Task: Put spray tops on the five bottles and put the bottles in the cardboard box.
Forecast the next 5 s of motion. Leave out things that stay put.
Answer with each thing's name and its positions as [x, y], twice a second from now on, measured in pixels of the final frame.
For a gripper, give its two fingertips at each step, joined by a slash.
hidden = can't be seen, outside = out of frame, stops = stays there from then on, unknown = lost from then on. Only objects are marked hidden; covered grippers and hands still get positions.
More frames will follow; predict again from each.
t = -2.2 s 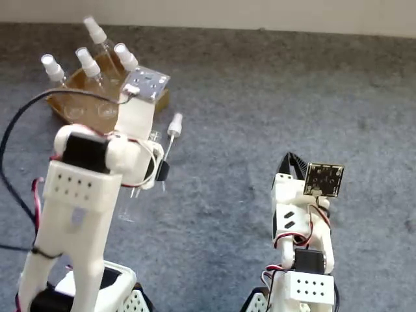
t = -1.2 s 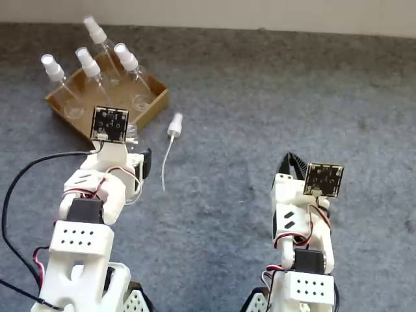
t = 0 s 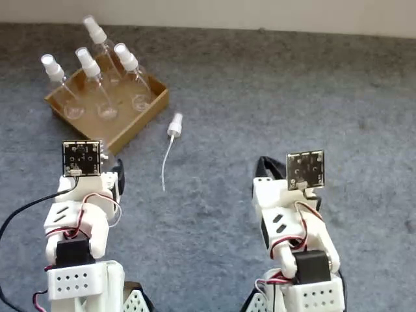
clear plastic bottle: [103, 172] [99, 170] [100, 170] [101, 171] [104, 172] [104, 172] [106, 172] [114, 174] [120, 175] [129, 176] [130, 176]
white spray top with tube: [171, 144] [171, 144] [171, 144] [171, 144] [174, 146] [189, 156] [207, 159] [236, 126] [244, 90] [225, 78] [221, 76]
left gripper: [84, 161]/[120, 159] [81, 161]/[116, 158] [81, 161]/[116, 158] [82, 160]/[117, 157] [86, 161]/[122, 159] [86, 161]/[122, 159] [89, 161]/[124, 160] [97, 161]/[132, 162] [104, 161]/[139, 164] [115, 161]/[150, 166] [116, 161]/[151, 166]
right gripper: [261, 157]/[265, 157] [222, 140]/[244, 133] [193, 127]/[220, 120] [173, 131]/[195, 124] [169, 135]/[188, 129] [184, 141]/[199, 137] [201, 141]/[213, 138] [230, 107]/[243, 104] [254, 79]/[266, 76] [255, 74]/[267, 71] [246, 80]/[260, 76]

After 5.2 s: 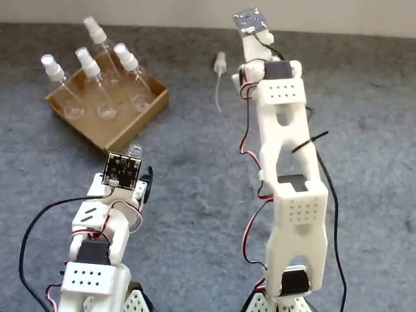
white spray top with tube: [219, 76] [219, 76] [219, 75] [220, 76] [222, 76] [226, 77] [229, 77] [239, 79] [244, 81] [244, 82] hidden
left gripper: [116, 161]/[151, 166] [116, 161]/[151, 166] [116, 161]/[151, 166] [116, 161]/[151, 166] [118, 161]/[153, 170] [120, 162]/[155, 175] stops
right gripper: [242, 82]/[257, 78] [215, 71]/[237, 68] [213, 85]/[233, 81] [216, 97]/[231, 94] [222, 103]/[233, 101] [228, 107]/[235, 106] [234, 108]/[239, 107] [246, 117]/[252, 115] [256, 135]/[263, 134] [261, 129]/[272, 127] [248, 100]/[264, 95]

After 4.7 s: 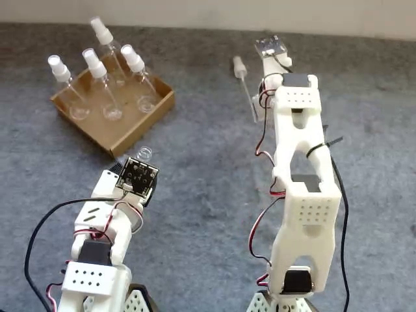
right gripper: [263, 119]/[276, 116] [238, 88]/[256, 81] [229, 78]/[248, 70] [234, 76]/[249, 71] [235, 77]/[247, 73] [236, 82]/[246, 79] [236, 91]/[247, 87] [237, 100]/[248, 96] [239, 90]/[251, 86] [246, 83]/[259, 79] [253, 135]/[266, 130]

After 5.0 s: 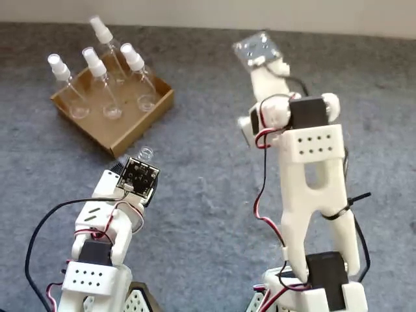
clear plastic bottle: [136, 177] [136, 177] [136, 177] [136, 177] [136, 177] [136, 177] [136, 177] [136, 177] [136, 177] [163, 185] [194, 202]
white spray top with tube: hidden hidden hidden [255, 203] [250, 205] [248, 203] [247, 199] [248, 202] [249, 205] [254, 206] [254, 177]
left gripper: [122, 162]/[157, 176] [122, 162]/[157, 176] [122, 162]/[157, 176] [122, 162]/[157, 176] [122, 162]/[157, 176] [122, 162]/[157, 176] [122, 162]/[157, 176] [122, 162]/[157, 176] [122, 162]/[157, 176] [151, 167]/[183, 183] [189, 184]/[218, 205]
right gripper: [253, 135]/[266, 130] [250, 165]/[262, 160] [248, 187]/[259, 181] [244, 194]/[255, 188] [237, 199]/[248, 193] [235, 199]/[246, 193] [234, 194]/[245, 188] [234, 197]/[245, 191] [235, 201]/[246, 195] [238, 185]/[250, 179] [240, 155]/[260, 150]

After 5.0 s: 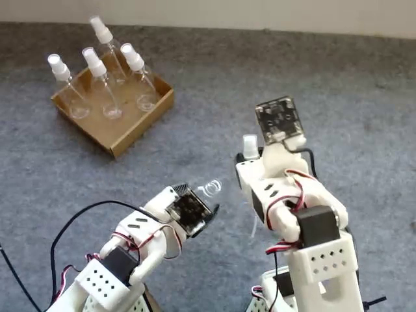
clear plastic bottle: [194, 202] [197, 205] [207, 213] [207, 212] [207, 211] [208, 210] [209, 208] [210, 205] [215, 197] [210, 190] [208, 187]
white spray top with tube: [254, 177] [248, 146] [255, 117] [255, 126] [252, 130] [249, 132] [248, 136] [242, 141] [236, 153] [226, 164] [222, 172]
left gripper: [189, 184]/[218, 205] [192, 187]/[223, 207] [202, 197]/[233, 219] [203, 196]/[234, 219] [203, 195]/[235, 217] [204, 194]/[236, 216] [204, 193]/[237, 213] [206, 191]/[238, 209] [212, 183]/[243, 201] [205, 176]/[238, 197] [203, 173]/[234, 195]
right gripper: [240, 155]/[260, 150] [239, 126]/[261, 123] [248, 94]/[276, 94] [246, 103]/[272, 103] [244, 107]/[268, 106] [242, 109]/[266, 107] [241, 113]/[264, 111] [235, 118]/[258, 117] [230, 130]/[252, 129] [219, 146]/[241, 143] [217, 160]/[242, 154]

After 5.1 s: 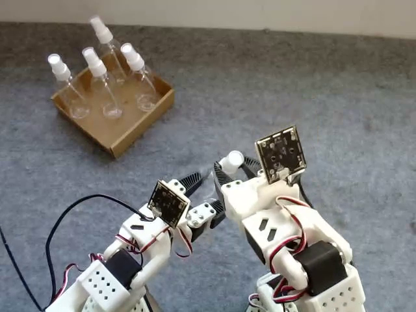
clear plastic bottle: [208, 187] [206, 184] [204, 177] [189, 163] [174, 149] [171, 146] [171, 146] [170, 144] [180, 153] [174, 149] [114, 124]
white spray top with tube: [221, 174] [218, 162] [211, 153] [192, 142] [172, 130] [168, 129] [167, 130] [165, 129] [174, 145] [168, 143] [100, 117]
left gripper: [203, 173]/[234, 194] [200, 171]/[231, 192] [194, 166]/[226, 185] [177, 153]/[213, 162] [159, 140]/[201, 139] [155, 136]/[199, 134] [155, 135]/[198, 133] [153, 133]/[198, 130] [164, 142]/[210, 142] [157, 141]/[202, 139] [93, 114]/[137, 106]
right gripper: [216, 162]/[243, 157] [214, 168]/[238, 161] [223, 177]/[249, 166] [225, 182]/[241, 175] [228, 188]/[234, 185] [213, 184]/[217, 181] [195, 178]/[199, 175] [176, 187]/[179, 183] [188, 179]/[191, 176] [194, 177]/[198, 173] [196, 180]/[200, 177]

